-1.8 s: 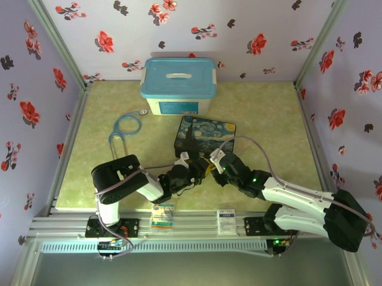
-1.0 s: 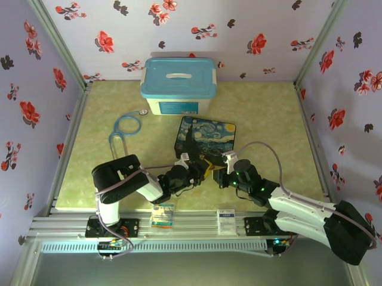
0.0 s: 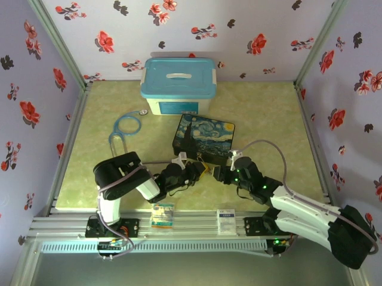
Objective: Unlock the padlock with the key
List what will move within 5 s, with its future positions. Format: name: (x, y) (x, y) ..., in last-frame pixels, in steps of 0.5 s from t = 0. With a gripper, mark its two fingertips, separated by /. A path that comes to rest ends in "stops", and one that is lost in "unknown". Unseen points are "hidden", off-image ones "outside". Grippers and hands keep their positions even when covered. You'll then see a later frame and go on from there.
Starry Night tin box: (204, 139) (203, 139) (201, 139) (199, 138) (198, 138) (196, 137) (194, 137) (190, 141) stops
small silver key: (210, 173) (206, 175) (202, 177) hidden hidden hidden hidden hidden hidden hidden (183, 177)
robot's left gripper: (206, 167)/(207, 166) (203, 169)/(204, 168) (197, 171)/(199, 170) (195, 170)/(197, 170) (193, 170)/(195, 170) (190, 169)/(195, 169) (186, 169)/(189, 169) (183, 171)/(187, 172) (181, 172)/(186, 173) (182, 174)/(189, 176) (176, 161)/(189, 162)
robot's right gripper: (215, 169)/(221, 169) (215, 165)/(220, 166) (215, 166)/(219, 166) (214, 165)/(218, 165) (213, 165)/(217, 165) (213, 164)/(216, 165) (213, 165)/(216, 165) (213, 166)/(216, 166) (213, 166)/(216, 166) (213, 166)/(216, 167) (202, 170)/(212, 170)

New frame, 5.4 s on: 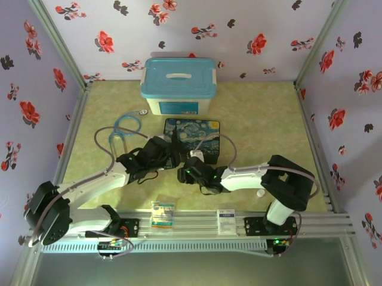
Starry Night tin box: (190, 141) (190, 141) (191, 140) (192, 139) (191, 140) (195, 141) (197, 140) (198, 140) (199, 139) stops
brass padlock: hidden hidden hidden (183, 165) (188, 166) (190, 166) (194, 166) (195, 165) stops
small silver key: hidden hidden hidden (178, 177) (183, 177) (185, 178) (189, 176) hidden hidden hidden hidden
robot's left gripper: (165, 159)/(177, 157) (165, 161)/(176, 159) (165, 161)/(176, 158) (157, 140)/(173, 138) (163, 137)/(173, 137) (166, 137)/(171, 136) (168, 137)/(172, 137) (169, 138)/(173, 137) (170, 138)/(174, 137) (169, 138)/(174, 137) (168, 138)/(180, 135)
robot's right gripper: (181, 172)/(192, 171) (182, 172)/(190, 171) (182, 170)/(184, 170) (181, 167)/(182, 167) (186, 169)/(187, 170) (188, 169)/(190, 169) (192, 167)/(193, 168) (194, 166)/(195, 167) stops

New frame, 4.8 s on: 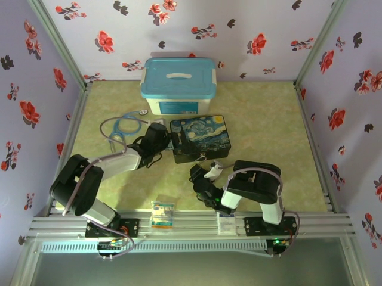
Starry Night tin box: (201, 139) (204, 138) (204, 136) (207, 135) (208, 136) (209, 135) (209, 135) (201, 133) (188, 132) stops
brass padlock: (198, 164) (199, 164) (202, 161) (208, 158) (214, 157) (215, 157) (219, 155) (223, 153) (226, 154) (230, 160) (234, 166)
small silver key: hidden (191, 172) hidden hidden hidden hidden hidden hidden (219, 162) (224, 168) (229, 174)
robot's left gripper: (166, 139)/(176, 137) (174, 135)/(180, 134) (174, 135)/(180, 134) (171, 137)/(176, 136) (164, 142)/(171, 141) (196, 133)/(205, 135) (196, 135)/(201, 136) (189, 134)/(194, 135) (174, 128)/(182, 130) (166, 130)/(179, 132) (162, 137)/(176, 138)
robot's right gripper: (195, 164)/(197, 164) (198, 163)/(199, 164) (206, 158)/(207, 159) (210, 151)/(211, 152) (215, 155)/(216, 156) (213, 154)/(214, 156) (219, 149)/(220, 150) (224, 142)/(225, 143) (218, 156)/(219, 157) (224, 167)/(226, 167) (228, 167)/(233, 169)

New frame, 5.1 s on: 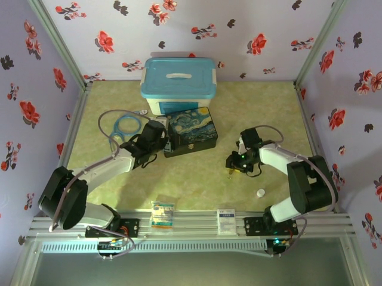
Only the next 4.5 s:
robot's left gripper: (162, 138)/(176, 138) (156, 140)/(170, 140) (144, 153)/(159, 152) (143, 152)/(158, 151) (142, 156)/(158, 155) (143, 157)/(158, 155) (149, 159)/(166, 159) (142, 148)/(159, 145) (104, 138)/(126, 135) (96, 139)/(116, 134)
robot's right gripper: (228, 167)/(233, 168) (229, 163)/(234, 163) (229, 168)/(233, 169) (232, 167)/(239, 167) (232, 172)/(235, 171) (229, 170)/(236, 168) (234, 157)/(245, 158) (251, 143)/(271, 152) (265, 144)/(286, 151) (264, 132)/(283, 139)

